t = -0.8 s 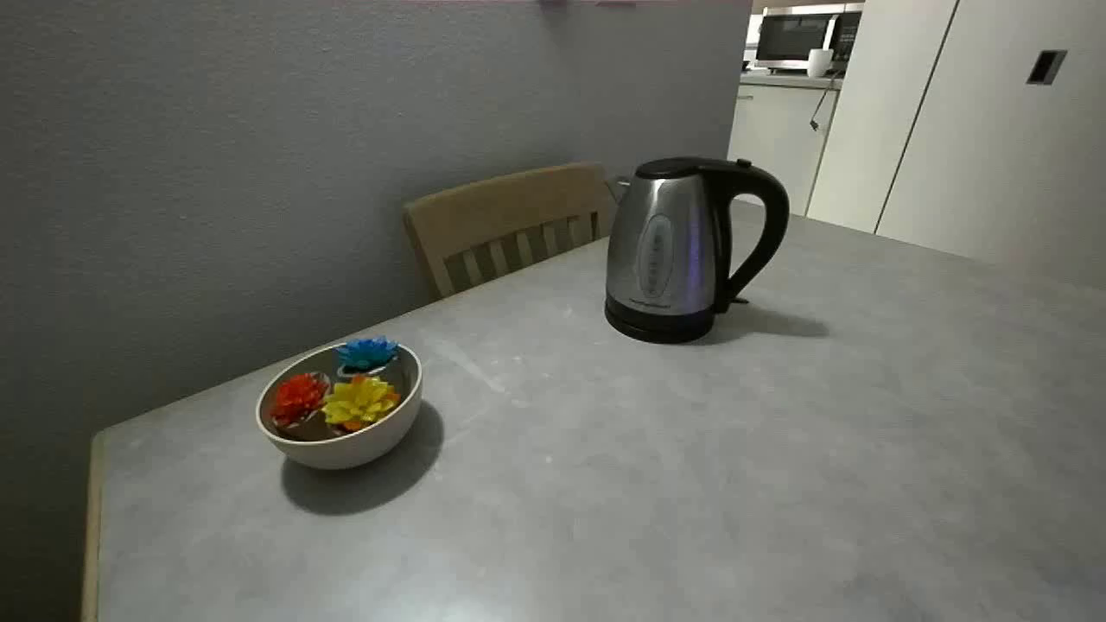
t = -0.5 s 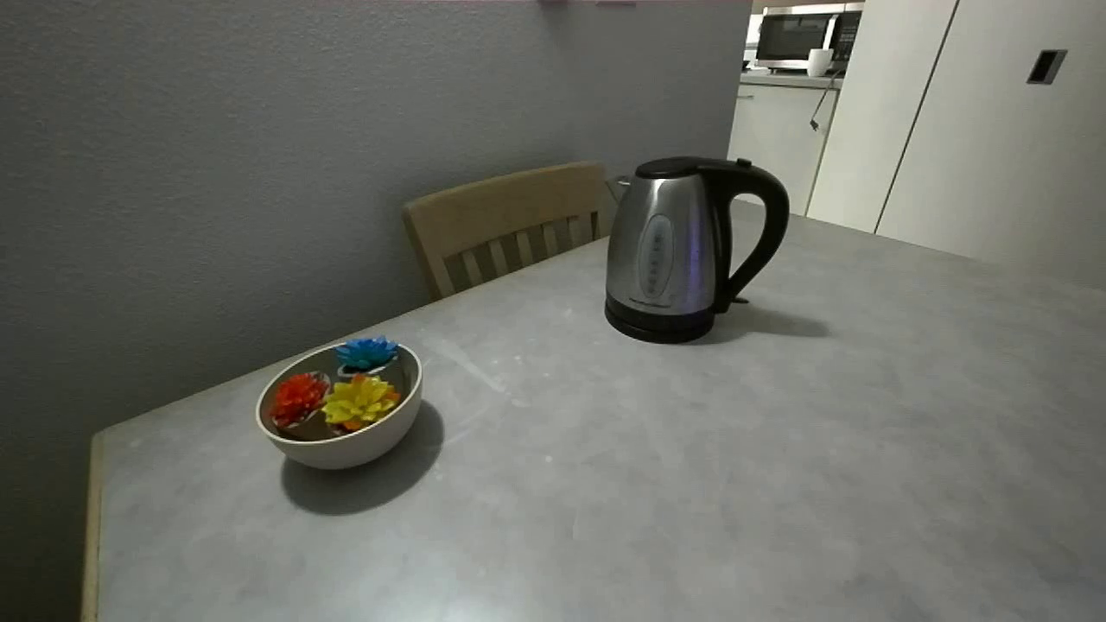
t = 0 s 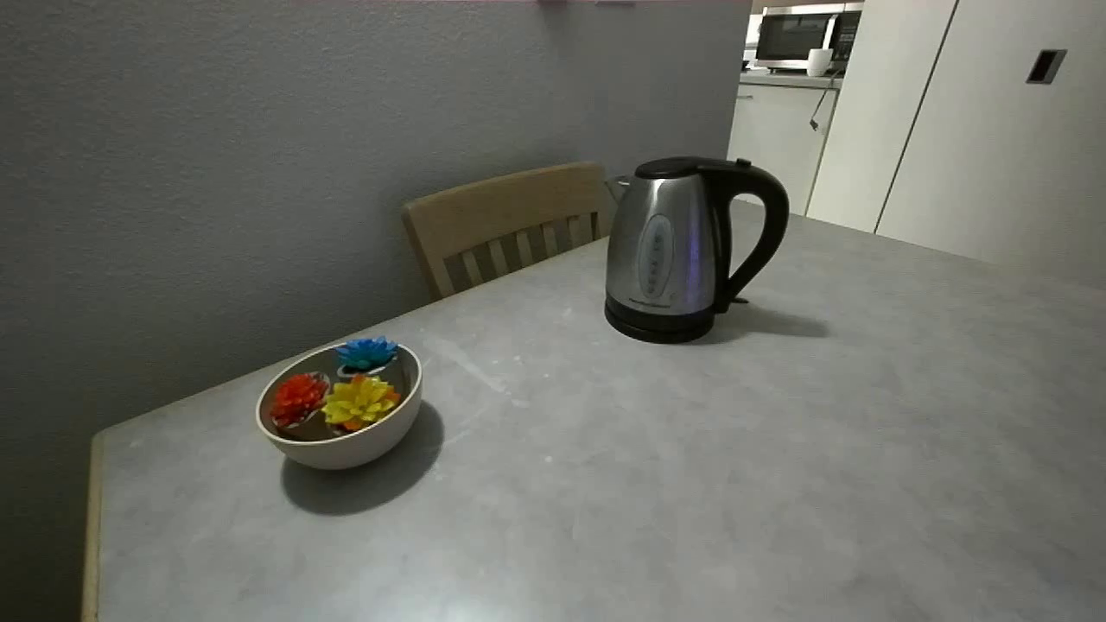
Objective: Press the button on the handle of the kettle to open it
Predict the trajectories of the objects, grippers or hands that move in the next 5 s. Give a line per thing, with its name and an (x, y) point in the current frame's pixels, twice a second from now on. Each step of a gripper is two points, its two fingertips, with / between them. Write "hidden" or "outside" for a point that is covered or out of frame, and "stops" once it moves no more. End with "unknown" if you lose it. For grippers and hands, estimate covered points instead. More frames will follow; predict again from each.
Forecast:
gripper: outside outside outside (831, 28)/(817, 40) (777, 53)/(757, 57) (770, 52)/(762, 52) (753, 57)/(753, 57) (744, 31)/(744, 31) outside (751, 13)/(751, 13) (736, 105)/(735, 105)

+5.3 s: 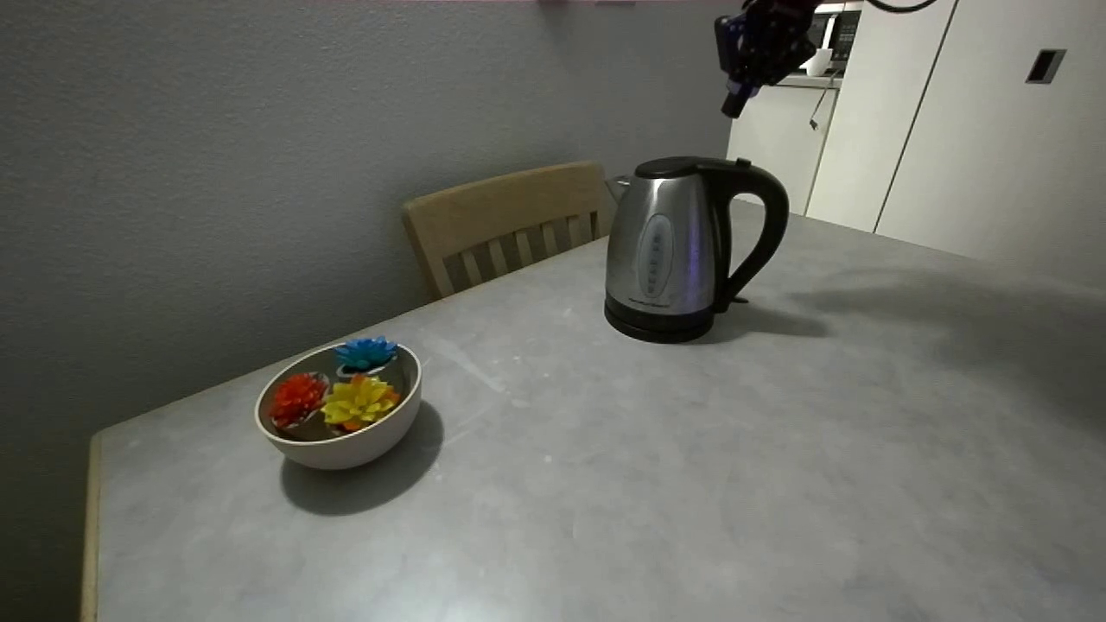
gripper: (731, 116)/(730, 116) (742, 132)/(741, 132) (753, 133)/(752, 133) (758, 162)/(758, 162) (739, 170)/(738, 170) (733, 167)/(732, 167) (728, 158)/(728, 158) (724, 133)/(724, 133) (726, 121)/(725, 121) (739, 115)/(703, 117) (740, 106)/(677, 105)

